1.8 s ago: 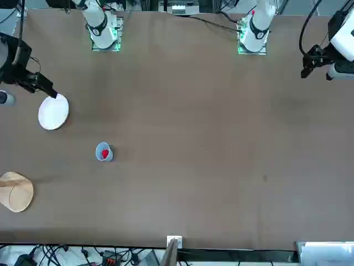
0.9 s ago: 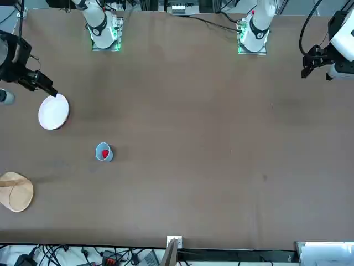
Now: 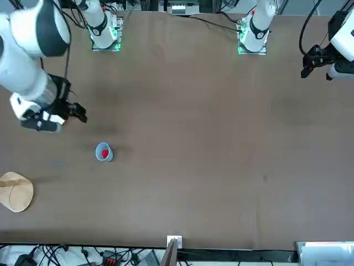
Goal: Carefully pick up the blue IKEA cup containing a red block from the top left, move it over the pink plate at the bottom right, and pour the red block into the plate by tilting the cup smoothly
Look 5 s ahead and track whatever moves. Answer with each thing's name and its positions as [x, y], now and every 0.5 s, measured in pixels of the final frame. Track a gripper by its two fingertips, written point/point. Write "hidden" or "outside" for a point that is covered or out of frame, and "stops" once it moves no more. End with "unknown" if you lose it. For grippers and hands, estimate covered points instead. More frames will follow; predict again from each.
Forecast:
left gripper: [84, 122]/[86, 117] [96, 134]/[98, 129] [105, 140]/[108, 135] [109, 145]/[114, 140] [109, 147]/[116, 143] [109, 149]/[118, 145] [109, 150]/[119, 147] stops

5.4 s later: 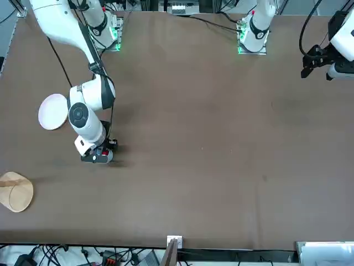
blue plastic cup: [105, 152] [105, 152] [104, 152] [102, 150] [98, 146] [87, 139] [69, 128] [63, 118] [59, 112] [58, 106] [59, 102]
red block: [105, 154] [105, 154] [105, 153] [102, 152] [100, 150] hidden [70, 133] hidden hidden hidden hidden
left gripper: [110, 150]/[116, 149] [111, 150]/[114, 149] [110, 150]/[113, 149] [108, 149]/[111, 147] [104, 145]/[107, 144] [93, 139]/[96, 137] [75, 130]/[76, 127] [68, 120]/[69, 117] [62, 113]/[63, 111] [60, 108]/[61, 106] [59, 103]/[59, 101]

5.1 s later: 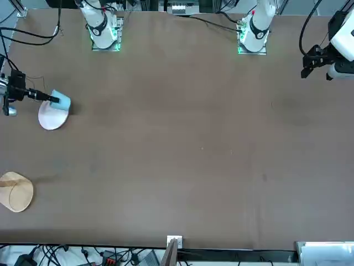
blue plastic cup: [60, 100] [57, 96] [55, 94] [54, 92] [54, 92] [54, 93] [55, 94] [54, 92] [52, 90] [51, 90] [49, 90]
left gripper: [59, 101]/[59, 99] [54, 96]/[54, 93] [50, 91]/[50, 89] [48, 88]/[48, 86] [47, 88]/[47, 85] [48, 90]/[48, 87] [48, 90]/[48, 88] [46, 88]/[46, 86] [44, 86]/[44, 84] [43, 86]/[43, 83] [41, 85]/[41, 83]

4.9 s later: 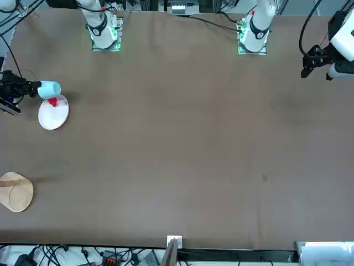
blue plastic cup: [49, 90] [48, 90] [48, 99] [53, 117] [60, 127] [71, 132] [82, 136] [90, 137] [96, 137] [103, 137] [105, 137]
left gripper: [41, 85]/[41, 83] [40, 85]/[40, 83] [41, 95]/[41, 93] [48, 111]/[48, 109] [58, 124]/[59, 122] [71, 132]/[72, 130] [84, 141]/[86, 139] [92, 144]/[94, 141] [99, 145]/[101, 142] [106, 146]/[108, 143] [108, 149]/[110, 143]

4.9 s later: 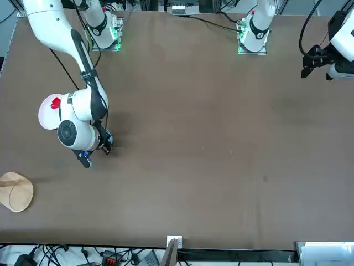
left gripper: [108, 147]/[110, 144] [107, 154]/[110, 143] [105, 156]/[108, 145] [101, 161]/[105, 154] [95, 164]/[98, 158] [85, 164]/[87, 159] [67, 151]/[68, 146] [53, 122]/[55, 117] [53, 109]/[54, 105] [47, 100]/[49, 95] [45, 99]/[47, 94]

